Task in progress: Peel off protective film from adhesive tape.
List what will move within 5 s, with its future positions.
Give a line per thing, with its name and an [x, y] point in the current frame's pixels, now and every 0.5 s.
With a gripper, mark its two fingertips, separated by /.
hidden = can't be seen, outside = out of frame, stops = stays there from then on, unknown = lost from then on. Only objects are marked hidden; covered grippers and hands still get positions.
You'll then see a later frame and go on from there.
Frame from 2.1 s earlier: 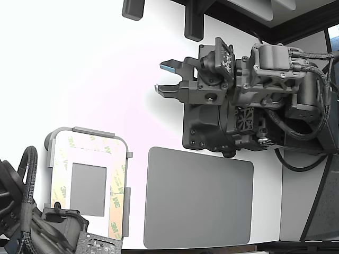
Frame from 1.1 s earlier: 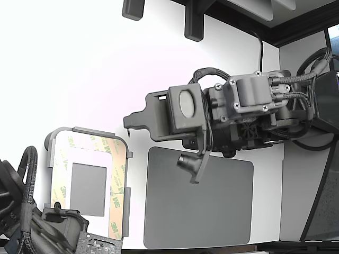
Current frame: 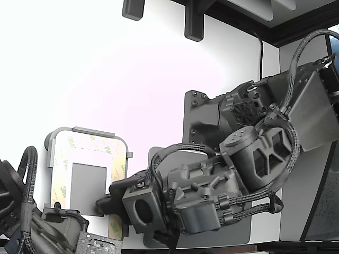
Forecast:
right gripper: [100, 206]/[96, 205] [99, 219]/[96, 220] [99, 225]/[96, 227] stops

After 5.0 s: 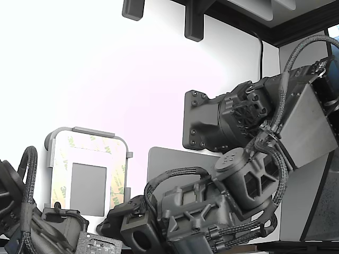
right gripper: [99, 228]/[96, 230] [101, 228]/[98, 230] [102, 228]/[100, 230] [103, 229]/[101, 232] [104, 231]/[102, 233] [105, 230]/[103, 232] [106, 229]/[104, 230] [106, 227]/[104, 229] [105, 226]/[102, 228] [104, 223]/[101, 224] [104, 218]/[101, 219]

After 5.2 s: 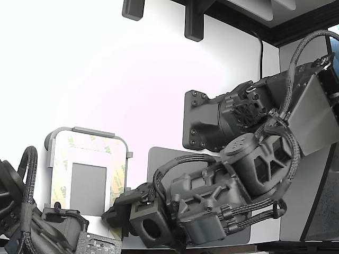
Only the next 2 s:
right gripper: [104, 216]/[102, 217] [138, 182]/[136, 193] [174, 122]/[180, 98] [169, 89]/[170, 87] [160, 66]/[156, 88]

